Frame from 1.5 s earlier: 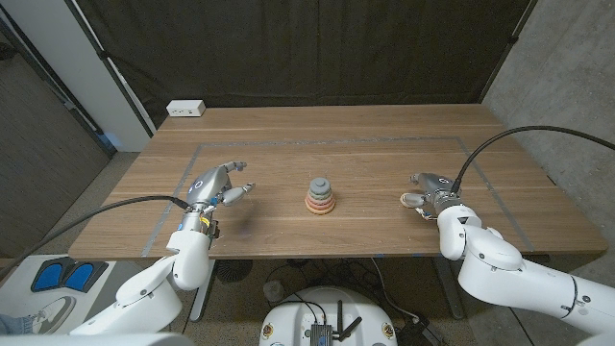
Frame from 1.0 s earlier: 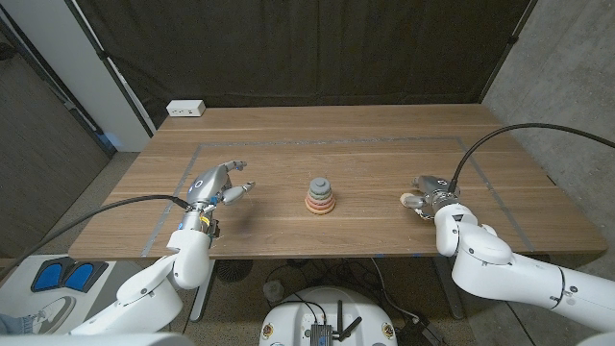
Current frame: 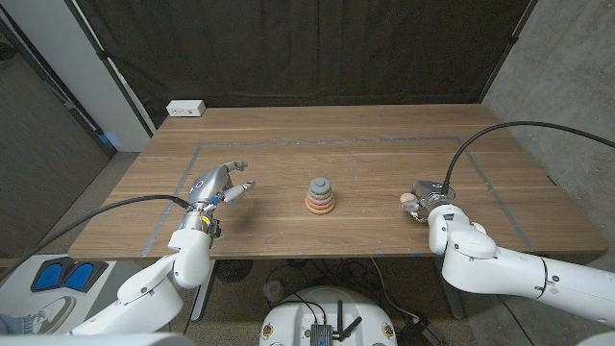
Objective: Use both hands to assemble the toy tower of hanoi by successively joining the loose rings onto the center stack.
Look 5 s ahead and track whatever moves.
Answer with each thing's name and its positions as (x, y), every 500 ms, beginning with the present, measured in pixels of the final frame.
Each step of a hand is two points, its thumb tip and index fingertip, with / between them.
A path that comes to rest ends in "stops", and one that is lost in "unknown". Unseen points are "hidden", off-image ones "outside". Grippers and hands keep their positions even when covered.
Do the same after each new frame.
small cream ring piece: (407, 200) (407, 200) (407, 200) (407, 200) (407, 200) (406, 200) (405, 200) (401, 194) (398, 188) (395, 182) (393, 177)
right robot hand: (403, 205)/(411, 193) (402, 205)/(411, 194) (400, 206)/(410, 194) (400, 205)/(409, 194) (399, 204)/(407, 193) (399, 204)/(407, 193) (398, 204)/(405, 193) (395, 198)/(401, 186) (392, 193)/(398, 179) (389, 188)/(395, 173) (387, 183)/(392, 168)

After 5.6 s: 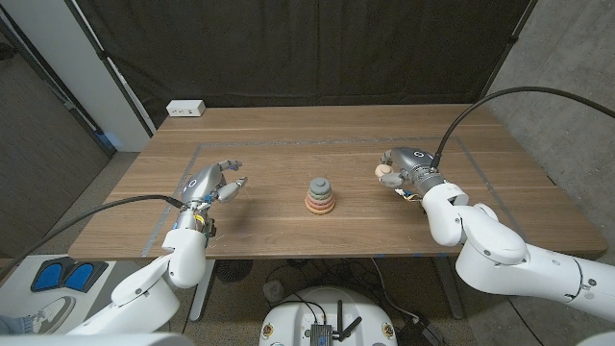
small cream ring piece: (384, 172) (372, 164) (357, 161) (346, 162) (338, 163) (332, 164) (328, 167) (323, 172) (322, 175) stops
right robot hand: (380, 179)/(382, 162) (369, 173)/(370, 155) (357, 170)/(355, 152) (345, 170)/(342, 153) (338, 171)/(335, 153) (332, 171)/(329, 154) (328, 174)/(324, 157) (323, 177)/(320, 161) (321, 180)/(318, 166) stops

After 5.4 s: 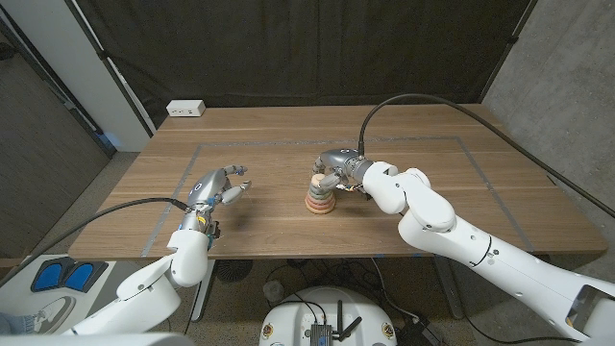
right robot hand: (319, 185)/(315, 171) (319, 186)/(314, 172) (319, 186)/(315, 172) (320, 188)/(315, 173) (321, 190)/(318, 174) (324, 188)/(323, 171) (327, 185)/(328, 168) (334, 181)/(336, 163) (346, 175)/(348, 159) (362, 173)/(363, 157) (374, 174)/(374, 158)

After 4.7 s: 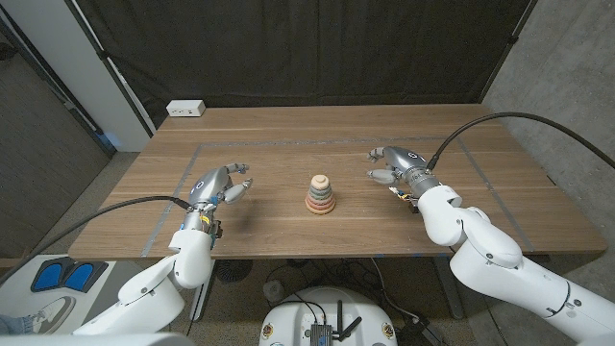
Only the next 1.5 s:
right robot hand: (368, 173)/(369, 158) (379, 175)/(378, 158) (388, 178)/(387, 158) (393, 182)/(392, 160)

